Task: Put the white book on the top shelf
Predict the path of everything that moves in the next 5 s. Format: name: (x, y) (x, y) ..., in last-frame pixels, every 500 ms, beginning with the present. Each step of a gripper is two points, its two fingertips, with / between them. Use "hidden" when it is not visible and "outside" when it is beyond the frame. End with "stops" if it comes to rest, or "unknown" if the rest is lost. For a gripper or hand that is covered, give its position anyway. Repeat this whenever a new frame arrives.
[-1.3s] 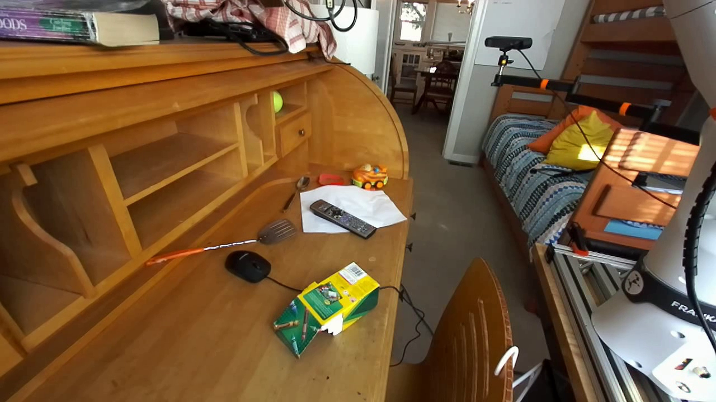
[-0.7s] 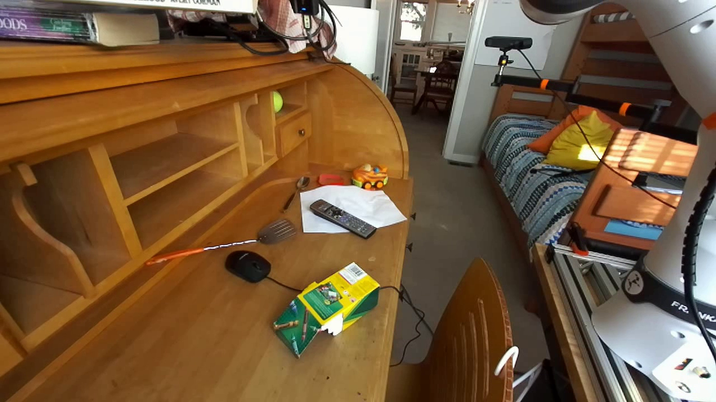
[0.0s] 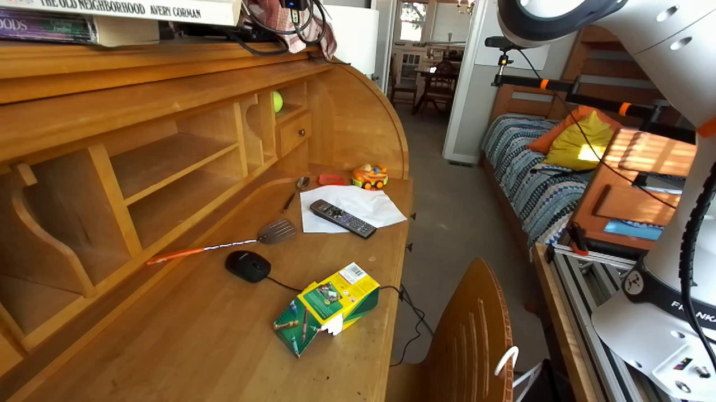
white book: (125, 9) (123, 8) (89, 2) (68, 2) (66, 4) (62, 6) (63, 6) (63, 6) (70, 6) (87, 6) (99, 6)
gripper: (211, 21)/(203, 1) (208, 21)/(201, 1) (143, 1)/outside outside (134, 5)/outside (75, 2)/outside outside (95, 0)/outside (134, 22)/outside (164, 27)/outside (170, 28)/outside

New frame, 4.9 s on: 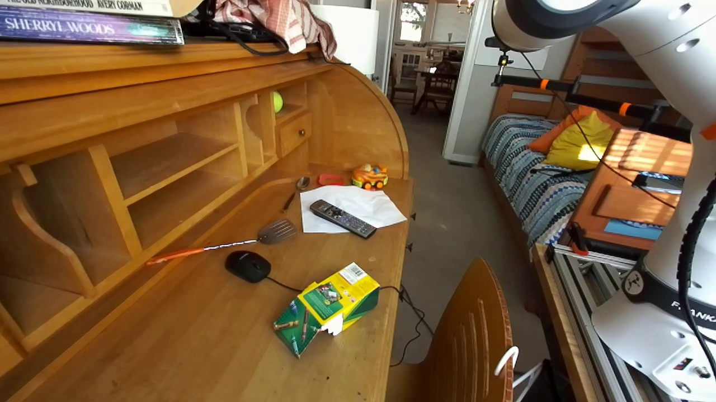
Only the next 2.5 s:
white book: (101, 7) (85, 4) (50, 1) (54, 3) (57, 5) (60, 7)
purple paperback book: (89, 27) (84, 27) (69, 27) stops
gripper: (171, 28)/outside (133, 25)/outside (75, 18)/outside outside outside outside

